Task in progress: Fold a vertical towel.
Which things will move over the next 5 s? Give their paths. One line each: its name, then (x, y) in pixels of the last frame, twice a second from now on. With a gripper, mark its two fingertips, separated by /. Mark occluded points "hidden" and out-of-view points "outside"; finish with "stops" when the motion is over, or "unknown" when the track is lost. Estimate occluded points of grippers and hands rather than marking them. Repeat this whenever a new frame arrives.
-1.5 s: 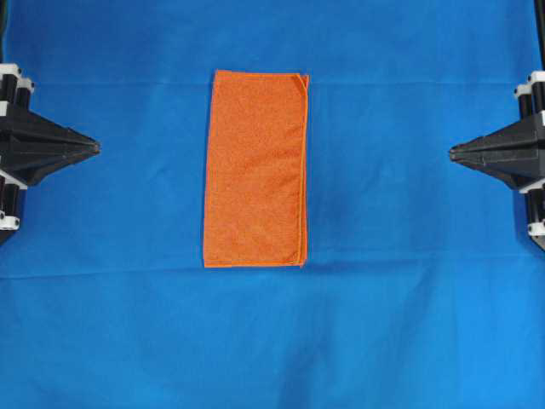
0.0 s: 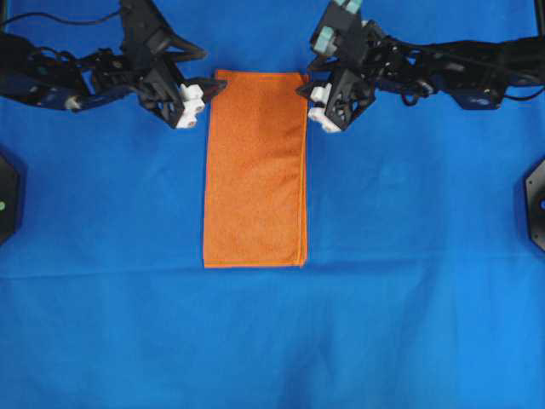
orange towel: (256, 169) (256, 168) (256, 158) (256, 136) (256, 147) (256, 160) (257, 171) (257, 177) stops
robot's left gripper: (205, 52)/(229, 88) (220, 67)/(233, 87) (228, 78)/(232, 84) (226, 40)/(230, 47) (229, 37)/(232, 44) (221, 77)/(224, 85) (215, 149)/(216, 158) (217, 189)/(218, 197) (218, 190)/(218, 198) (216, 178)/(218, 215) (199, 200)/(193, 243)
robot's right gripper: (295, 98)/(314, 59) (294, 88)/(307, 64) (298, 82)/(304, 69) (302, 51)/(309, 38) (302, 35)/(309, 21) (296, 72)/(302, 57) (302, 157)/(304, 141) (302, 197)/(303, 181) (296, 200)/(298, 184) (296, 234)/(298, 183) (308, 227)/(306, 168)

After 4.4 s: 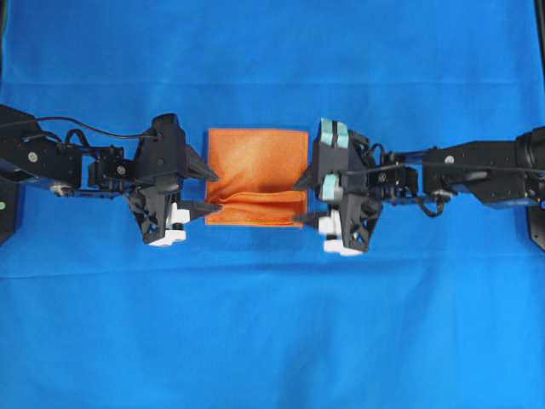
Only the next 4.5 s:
robot's left gripper: (217, 176)/(219, 213) (205, 201)/(200, 243) (147, 176)/(136, 227) (83, 156)/(73, 207) (63, 151)/(56, 198) (63, 146)/(57, 192) stops
robot's right gripper: (294, 226)/(296, 178) (305, 231)/(304, 175) (352, 211)/(348, 144) (449, 200)/(443, 132) (465, 196)/(464, 137) stops

